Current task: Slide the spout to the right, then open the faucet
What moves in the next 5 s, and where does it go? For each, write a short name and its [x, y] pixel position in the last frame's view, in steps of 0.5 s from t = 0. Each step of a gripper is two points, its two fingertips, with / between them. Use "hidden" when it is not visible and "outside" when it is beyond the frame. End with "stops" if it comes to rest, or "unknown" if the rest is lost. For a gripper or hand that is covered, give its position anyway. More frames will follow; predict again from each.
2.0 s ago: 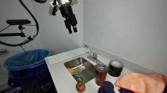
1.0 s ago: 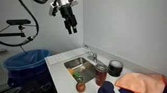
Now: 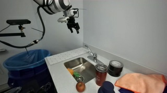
chrome faucet spout: [89, 51] [89, 51] [89, 51] [89, 51] [89, 51] [89, 51] [89, 51] [88, 51] [88, 51] [87, 52] [86, 52]
gripper: [78, 33]/[73, 33] [82, 38]/[77, 37] [83, 37]/[77, 36] [84, 39]/[79, 38] [88, 43]/[83, 41] [90, 46]/[86, 43] [89, 47]/[85, 44] [88, 47]/[84, 45] [86, 48]/[83, 45] [86, 48]/[82, 46] [84, 49]/[80, 47]

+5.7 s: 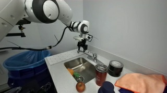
chrome faucet spout: [85, 53] [87, 55] [88, 56] [88, 56] [88, 56] [88, 56] [88, 56] [87, 56] [86, 55] stops
gripper: [84, 53]/[79, 50] [85, 56]/[81, 53] [85, 56]/[80, 53] [88, 53]/[83, 51] [90, 55]/[84, 52] [89, 56]/[83, 53] [88, 56]/[83, 53] [84, 55]/[79, 51] [82, 54]/[76, 51] [86, 54]/[80, 53] [88, 55]/[82, 54]

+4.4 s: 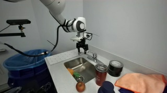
gripper: [85, 54]/[79, 52] [88, 55]/[82, 54] [88, 55]/[83, 54] [89, 56]/[84, 56] [89, 55]/[84, 53] [89, 51]/[84, 49] [87, 52]/[82, 50] [87, 53]/[82, 50] [87, 54]/[83, 52] [89, 55]/[85, 52] [91, 51]/[86, 49]

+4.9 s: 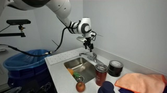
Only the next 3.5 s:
gripper: [91, 52]/[86, 49] [92, 50]/[88, 47] [93, 49]/[89, 46] [93, 49]/[89, 46] [90, 48]/[86, 45] [85, 45]/[80, 43] [79, 42]/[74, 40] [77, 42]/[73, 40]

